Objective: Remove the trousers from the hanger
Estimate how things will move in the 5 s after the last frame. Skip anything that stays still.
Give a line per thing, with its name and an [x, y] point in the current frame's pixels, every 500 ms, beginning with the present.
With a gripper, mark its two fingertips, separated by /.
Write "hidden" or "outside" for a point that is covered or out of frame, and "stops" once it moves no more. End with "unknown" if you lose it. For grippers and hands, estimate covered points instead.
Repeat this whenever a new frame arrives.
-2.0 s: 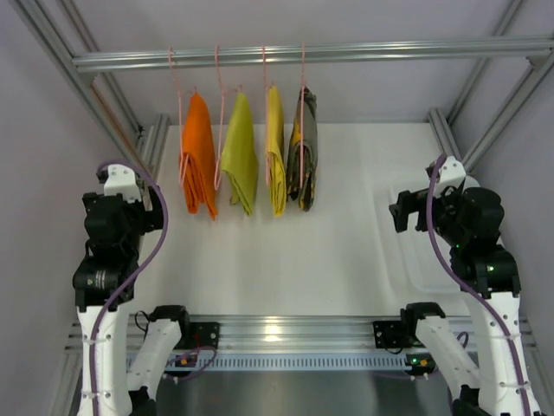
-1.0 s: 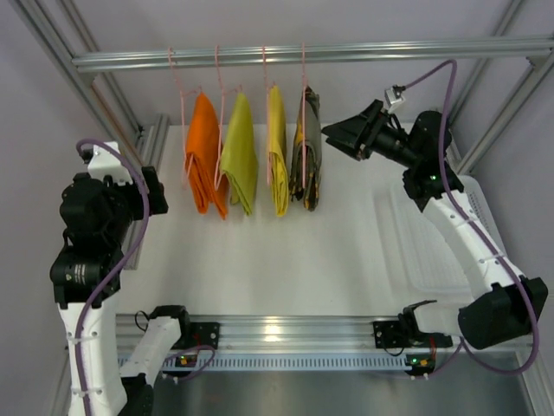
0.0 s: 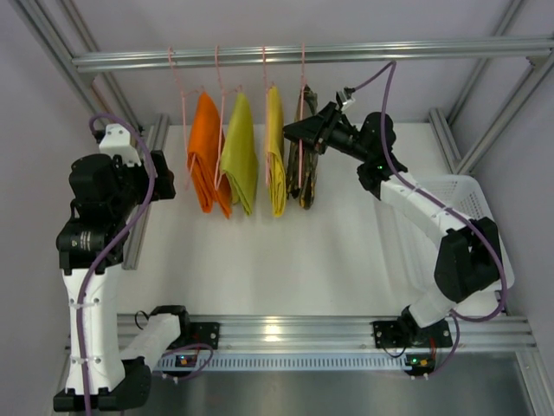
camouflage trousers: [303, 148] [303, 143] [312, 132] [326, 158] [325, 166] [326, 168] [326, 175] [327, 181] [321, 183] [323, 178] [328, 172]
pink wire hanger: [301, 120] [308, 115] [323, 104] [338, 139] [341, 148] [340, 151] [341, 158] [341, 159] [337, 149] [340, 140] [344, 132]
robot's left gripper: [133, 177]/[172, 174] [140, 173]/[177, 170] [156, 160]/[190, 158] [209, 131]/[226, 143] [303, 134]/[311, 141] [340, 128]/[348, 131] [354, 134]/[357, 133] [353, 145]/[353, 144] [349, 134]/[349, 133] [352, 104]/[352, 103] [356, 106]/[356, 106]
robot's right gripper: [283, 129]/[284, 134] [288, 126]/[288, 126] [299, 108]/[299, 109] [317, 152]/[317, 153] [320, 164]/[320, 164] [320, 167]/[321, 168] [321, 172]/[321, 172] [332, 173]/[338, 169] [371, 190]/[395, 178] [349, 197]/[372, 179] [334, 182]/[360, 168]

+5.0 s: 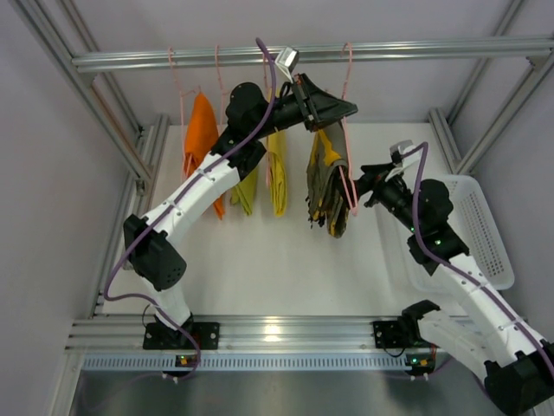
camouflage trousers: [328, 172] [332, 167] [341, 168] [376, 158] [462, 138] [507, 205] [465, 210] [426, 220] [428, 227] stops
pink wire hanger: [344, 132] [345, 133] [349, 151] [352, 156] [357, 171] [357, 171] [356, 166] [351, 163] [348, 172] [343, 176] [343, 176]
robot's left gripper: [356, 106]/[356, 105] [358, 106]/[358, 105] [353, 129]/[353, 129] [352, 146]/[352, 146] [352, 167]/[353, 166] [353, 166]/[353, 166] [352, 162]/[352, 162] [344, 158]/[345, 158] [348, 168]/[349, 168] stops
robot's right gripper: [335, 180]/[361, 167] [344, 163]/[354, 159] [362, 153]/[364, 152] [403, 127]/[405, 126] [514, 110]/[518, 109] outside [453, 203]/[455, 203] [433, 211]/[475, 204] [401, 181]/[424, 168] [343, 190]/[354, 181] [338, 197]/[349, 190]

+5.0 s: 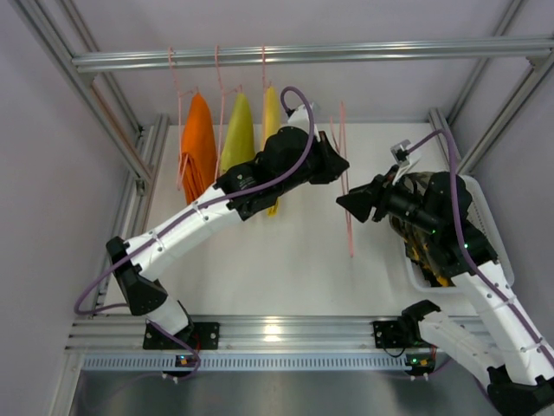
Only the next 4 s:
pink wire hanger: [344, 176] [344, 178] [349, 182] [367, 160] [397, 124] [387, 108] [391, 99] [375, 103] [371, 106]
robot's left gripper: [346, 164]/[347, 164] [344, 161]/[361, 161] [321, 161]/[352, 168] [293, 146]/[323, 161] [268, 109]/[301, 116] [237, 113]/[266, 108] [230, 117]/[259, 112] [193, 122]/[228, 118] [138, 161]/[179, 161]
robot's right gripper: [338, 198]/[349, 191] [341, 199]/[341, 199] [351, 198]/[352, 197] [370, 191]/[371, 191] [400, 146]/[401, 146] [389, 124]/[390, 124] [388, 116]/[389, 116] [370, 138]/[389, 138] [399, 168]/[440, 157]

